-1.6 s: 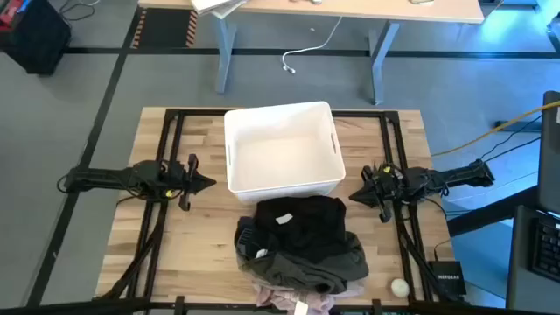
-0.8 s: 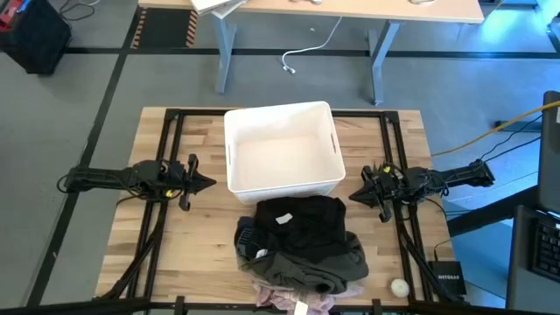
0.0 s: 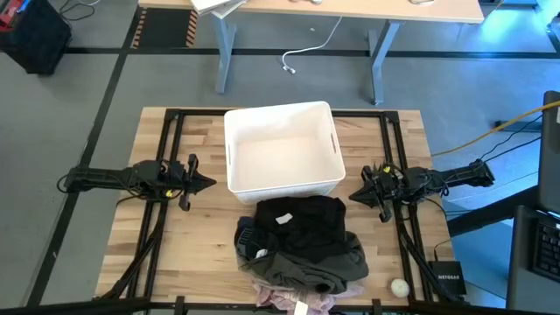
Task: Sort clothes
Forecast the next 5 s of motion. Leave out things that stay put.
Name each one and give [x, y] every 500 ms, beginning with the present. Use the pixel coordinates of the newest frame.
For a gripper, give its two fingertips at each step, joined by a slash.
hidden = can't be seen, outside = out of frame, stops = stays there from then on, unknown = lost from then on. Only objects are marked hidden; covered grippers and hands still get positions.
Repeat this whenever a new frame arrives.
left gripper: [216, 181]/[216, 183] [216, 181]/[216, 183] [216, 181]/[216, 183] [211, 176]/[211, 178] [193, 161]/[193, 162] [182, 154]/[182, 156] [196, 157]/[196, 159] [207, 160]/[207, 162] [208, 161]/[208, 163] stops
right gripper: [348, 197]/[349, 199] [348, 197]/[349, 199] [348, 195]/[349, 197] [352, 186]/[353, 188] [363, 173]/[364, 174] [343, 178]/[343, 179] [327, 176]/[327, 178] [315, 178]/[315, 180] [317, 194]/[319, 200] [311, 218]/[320, 237] [299, 215]/[309, 239]

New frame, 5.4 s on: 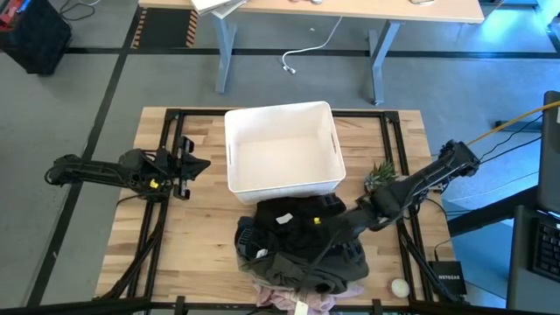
black sweater: [300, 227] [298, 225] [299, 215] [301, 205] [301, 189] [300, 170] [301, 182] [303, 196] [304, 201] stops
right gripper: [291, 215]/[300, 237] [285, 220]/[287, 225] [295, 190]/[296, 194] [304, 159]/[305, 163] [302, 118]/[302, 121] [291, 69]/[290, 72] [280, 101]/[279, 105] [301, 126]/[302, 141] [312, 172]/[318, 192] [317, 217]/[327, 237] [320, 227]/[328, 243]

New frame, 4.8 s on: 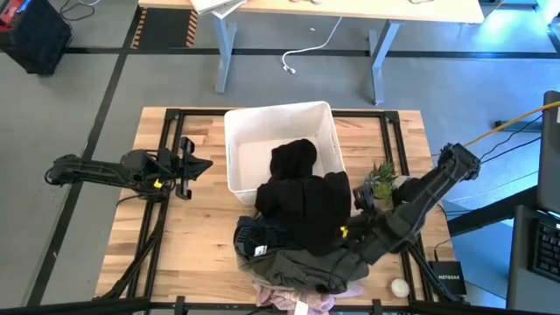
black sweater: [304, 201] [301, 201] [298, 198] [297, 184] [297, 186] [297, 186] [293, 182] [289, 177] [289, 155] [292, 123] [283, 149]
right gripper: [324, 224]/[334, 244] [313, 231]/[319, 242] [297, 220]/[299, 223] [296, 147]/[296, 151] [301, 134]/[303, 153] [297, 192]/[304, 213] [293, 197]/[297, 208] [291, 184]/[293, 188] [298, 125]/[297, 129] [300, 69]/[298, 73] [287, 117]/[285, 123]

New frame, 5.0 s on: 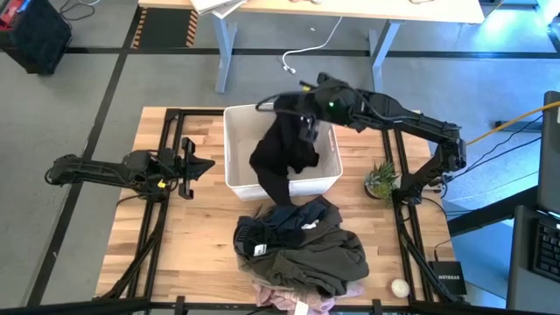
dark shorts with patterned waistband: [262, 236] [262, 236] [262, 236] [262, 236] [262, 236] [259, 234] [271, 185] [283, 135] [291, 108] [290, 129] [288, 146]
navy blue garment: [290, 219] [290, 219] [290, 219] [290, 219] [290, 219] [290, 219] [284, 214] [279, 210] stops
right gripper: [287, 117]/[285, 123] [282, 160]/[285, 174] [275, 199]/[282, 219] [258, 225]/[268, 244] [252, 226]/[262, 244] [250, 234]/[253, 238] [268, 172]/[269, 176] [287, 110]/[286, 114] [293, 81]/[292, 85] [291, 107]/[291, 119] [306, 182]/[311, 201]

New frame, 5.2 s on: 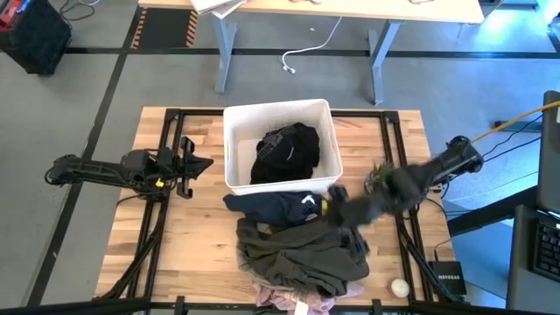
dark olive-gray sweatshirt: [305, 254] [305, 254] [297, 249] [294, 245] [291, 241] [289, 227] [286, 205] [293, 160] [309, 94] [293, 133] [288, 159]
navy blue garment: [276, 207] [276, 207] [276, 207] [275, 207] [273, 207] [270, 208] [266, 209] stops
left gripper: [213, 160]/[213, 162] [212, 148]/[212, 150] [212, 148]/[212, 150] [213, 149]/[213, 150] [214, 149]/[214, 151] stops
right gripper: [312, 223]/[321, 242] [302, 249]/[314, 267] [288, 254]/[297, 268] [280, 251]/[286, 261] [273, 246]/[277, 252] [275, 222]/[277, 226] [282, 184]/[283, 188] [307, 118]/[307, 122] [347, 33]/[345, 38] [285, 91]/[283, 95] [297, 137]/[297, 157]

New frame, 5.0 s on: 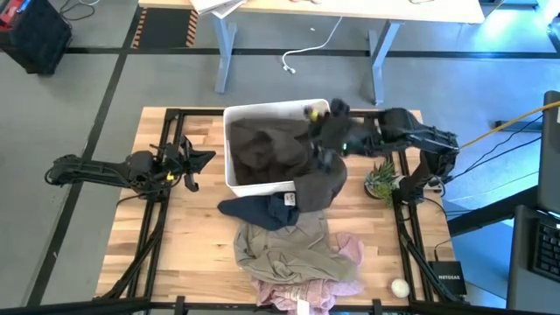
dark olive-gray sweatshirt: [288, 159] [286, 157] [286, 157] [285, 156] [283, 151] [280, 147] [278, 146] [278, 148] stops
right gripper: [297, 137]/[297, 157] [311, 190]/[318, 209] [331, 189]/[339, 209] [330, 175]/[336, 192] [327, 160]/[330, 171] [324, 145]/[324, 150] [308, 136]/[308, 145] [313, 140]/[314, 157] [312, 203]/[319, 223] [292, 231]/[302, 249] [274, 218]/[283, 236]

